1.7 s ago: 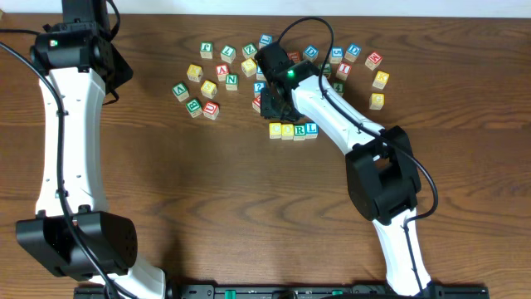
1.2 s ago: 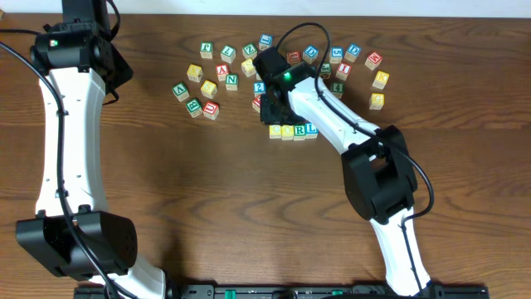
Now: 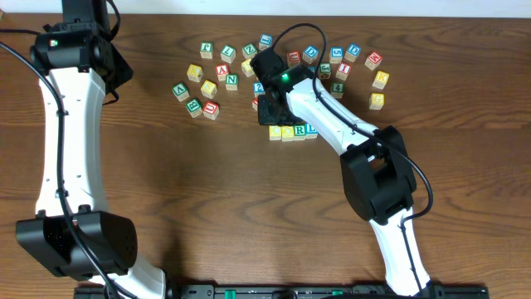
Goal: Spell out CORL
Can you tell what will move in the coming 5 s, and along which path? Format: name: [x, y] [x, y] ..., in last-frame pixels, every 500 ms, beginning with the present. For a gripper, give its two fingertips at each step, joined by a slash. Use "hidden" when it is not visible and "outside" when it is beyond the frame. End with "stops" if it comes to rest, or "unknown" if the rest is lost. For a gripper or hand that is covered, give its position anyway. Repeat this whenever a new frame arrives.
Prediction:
robot's right gripper: [275, 119]/[275, 119] [269, 115]/[270, 114] [255, 130]/[257, 130] [263, 130]/[264, 130] [267, 129]/[268, 129] [271, 120]/[273, 119] [294, 107]/[297, 106] [316, 116]/[318, 116] [315, 118]/[316, 118] stops

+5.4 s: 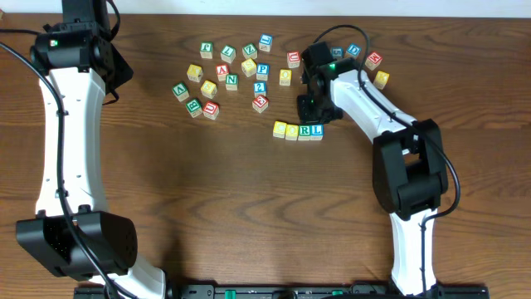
robot's right gripper: [310, 121]/[310, 121] [303, 109]/[306, 109] [273, 110]/[275, 110] [276, 115]/[277, 115] [274, 119]/[274, 119] [275, 120]/[275, 120] [278, 117]/[280, 117] [259, 121]/[260, 120] [266, 124]/[267, 124] [270, 124]/[270, 124] [271, 126]/[272, 125]

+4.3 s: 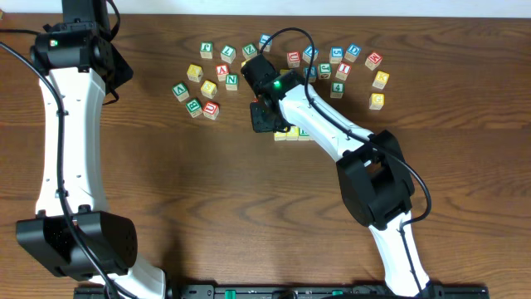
robot's right gripper: [269, 124]/[270, 124] [272, 126]/[272, 126] [268, 124]/[271, 124] [274, 88]/[315, 79] [321, 87]/[374, 75] [362, 55]/[417, 48] [401, 131]/[452, 132] [390, 166]/[436, 166] stops

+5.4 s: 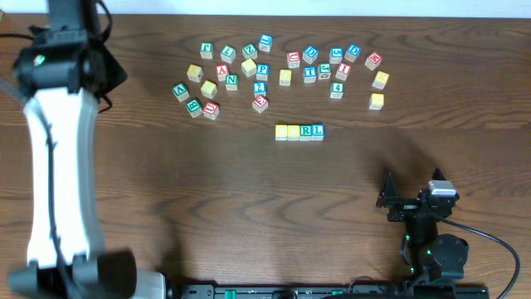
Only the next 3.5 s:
robot's left gripper: [89, 89]/[111, 74] [69, 101]/[96, 81] [118, 172]/[145, 162] [127, 185]/[177, 175] stops

